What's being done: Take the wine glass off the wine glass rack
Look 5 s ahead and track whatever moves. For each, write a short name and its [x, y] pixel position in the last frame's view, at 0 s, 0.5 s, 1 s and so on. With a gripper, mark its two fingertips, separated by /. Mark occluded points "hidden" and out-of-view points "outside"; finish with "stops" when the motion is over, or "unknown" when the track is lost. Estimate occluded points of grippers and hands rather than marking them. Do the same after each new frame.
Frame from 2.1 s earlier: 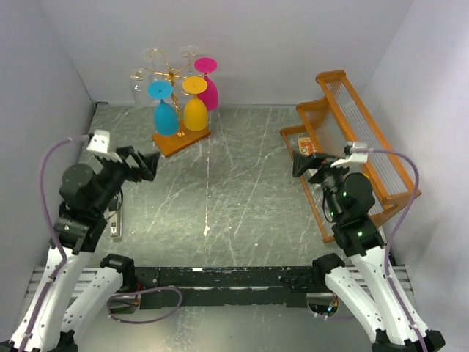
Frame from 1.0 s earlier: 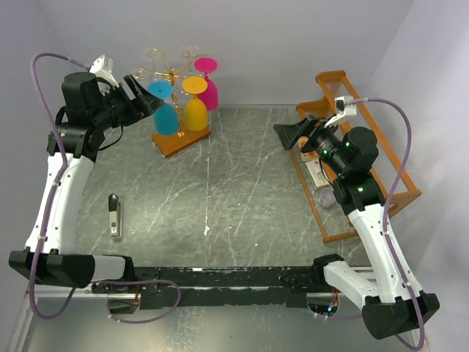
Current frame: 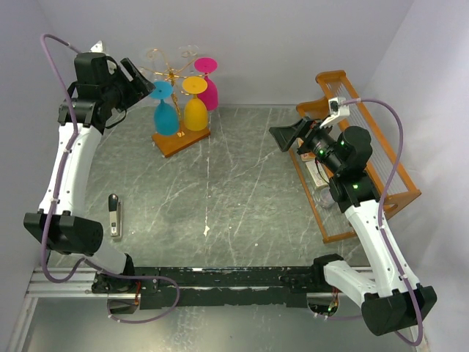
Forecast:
blue plastic wine glass: [164, 111] [164, 111] [164, 111] [164, 111] [163, 111] [162, 111] [157, 111] [151, 109] [145, 108] stops
robot's left gripper: [136, 98]/[153, 86] [137, 94]/[155, 85] [140, 97]/[157, 88] [142, 99]/[159, 91] [144, 98]/[157, 92] [145, 97]/[155, 92] [145, 96]/[151, 93] [146, 94]/[148, 93] [145, 92]/[146, 92] [146, 91]/[146, 91] [144, 87]/[144, 87]

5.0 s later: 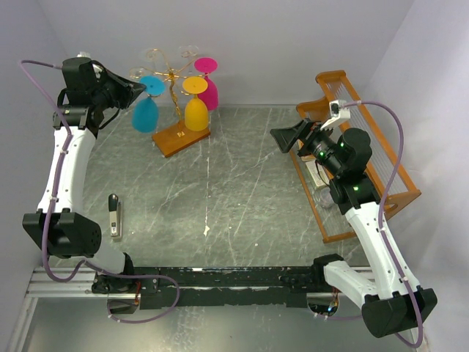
blue plastic wine glass: [147, 107] [150, 102] [155, 101] [161, 103] [165, 116] [180, 136] [187, 125] [186, 121] [186, 124] [189, 122] [197, 126]
robot's left gripper: [144, 86]/[144, 86] [146, 82]/[146, 82] [150, 80]/[150, 80] [157, 83]/[157, 83] [158, 102]/[158, 102] [165, 127]/[165, 127] [156, 125]/[156, 125] [154, 123]/[154, 123] [153, 127]/[153, 127] stops
robot's right gripper: [272, 130]/[293, 129] [272, 130]/[293, 129] [273, 130]/[293, 129] [272, 130]/[293, 129] [269, 131]/[288, 130] [225, 155]/[237, 149] [225, 145]/[226, 136] [224, 133]/[217, 126] [224, 133]/[221, 124] [220, 130]/[216, 124] [224, 129]/[224, 129]

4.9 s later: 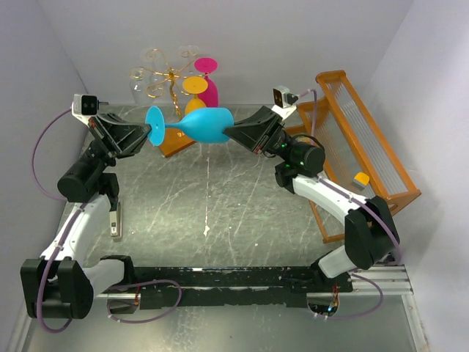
blue plastic wine glass: [196, 125] [213, 127] [246, 128] [269, 154] [280, 159] stops
robot's left gripper: [152, 125]/[152, 125] [167, 143]/[146, 145] [163, 156]/[167, 147] [154, 170]/[167, 164] [149, 176]/[164, 171] [149, 176]/[164, 171] [148, 176]/[163, 170] [147, 172]/[162, 165] [136, 140]/[155, 128] [121, 103]/[140, 89] [113, 82]/[127, 72]
robot's right gripper: [223, 129]/[222, 128] [240, 135]/[239, 135] [255, 124]/[256, 124] [269, 153]/[270, 153] [274, 149]/[274, 149] [270, 149]/[271, 149] [264, 147]/[277, 145] [248, 150]/[266, 147] [247, 146]/[265, 140] [252, 147]/[271, 140] [252, 147]/[272, 140]

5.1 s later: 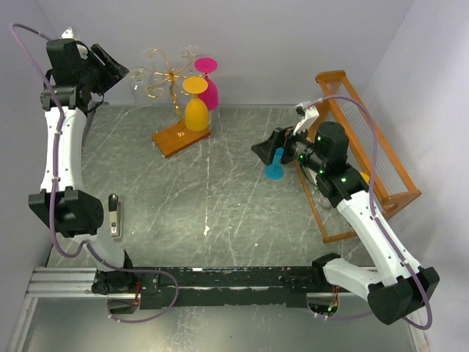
robot's left gripper: [115, 80]/[127, 70] [121, 74]/[130, 66] [126, 75]/[135, 67] [132, 77]/[140, 70] [133, 76]/[138, 72] [132, 75]/[136, 72] [131, 75]/[134, 72] [130, 74]/[133, 72] [130, 73]/[133, 72] [130, 73]/[131, 72] [128, 72]/[128, 71]

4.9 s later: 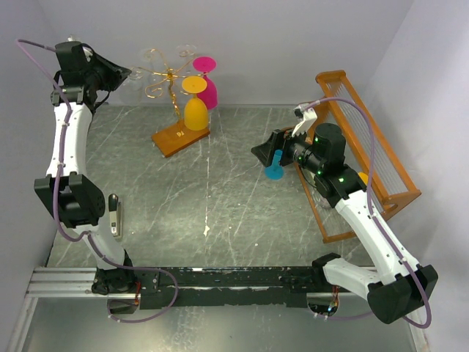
clear wine glass: [133, 87] [131, 85] [132, 83] [135, 82] [138, 82] [140, 84] [140, 90] [111, 112] [132, 139] [171, 134] [193, 139]
robot's left gripper: [128, 72]/[128, 71] [127, 68]/[127, 67] [130, 63]/[130, 63] [131, 61]/[132, 60] [136, 61]/[136, 61] [139, 65]/[139, 64] [133, 73]/[133, 73] [106, 91]/[106, 91] [126, 127]/[126, 127] [157, 121]/[156, 120] [172, 129]/[171, 129]
robot's right gripper: [253, 149]/[272, 142] [253, 149]/[273, 142] [253, 149]/[273, 142] [253, 149]/[273, 142] [253, 149]/[273, 142] [253, 148]/[274, 142] [253, 149]/[274, 143] [250, 152]/[269, 145] [240, 153]/[255, 148] [224, 154]/[230, 150] [220, 154]/[220, 148]

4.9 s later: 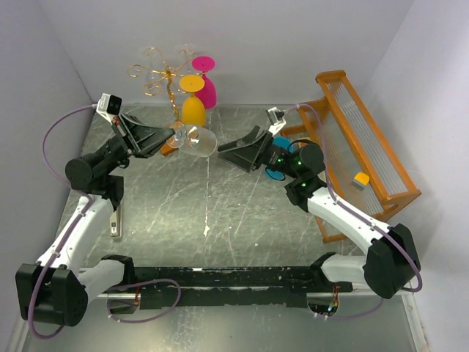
clear wine glass: [193, 139] [193, 139] [193, 139] [196, 139] [208, 153] [233, 178] [273, 187] [288, 181] stops
robot's left gripper: [173, 130]/[172, 130] [170, 129]/[170, 129] [169, 130]/[169, 130] [169, 132]/[169, 132] [182, 147]/[162, 143] [182, 162]/[185, 153] [163, 165]/[178, 159] [159, 170]/[175, 164] [158, 146]/[174, 137] [145, 114]/[153, 101] [147, 100]/[152, 89]
robot's right gripper: [219, 153]/[218, 147] [224, 145]/[221, 141] [210, 147]/[203, 145] [208, 143]/[204, 142] [214, 149]/[213, 148] [233, 184]/[234, 184] [265, 192]/[267, 192] [279, 181]/[280, 181] [277, 181]/[280, 181] [271, 175]/[288, 175] [272, 158]/[295, 158]

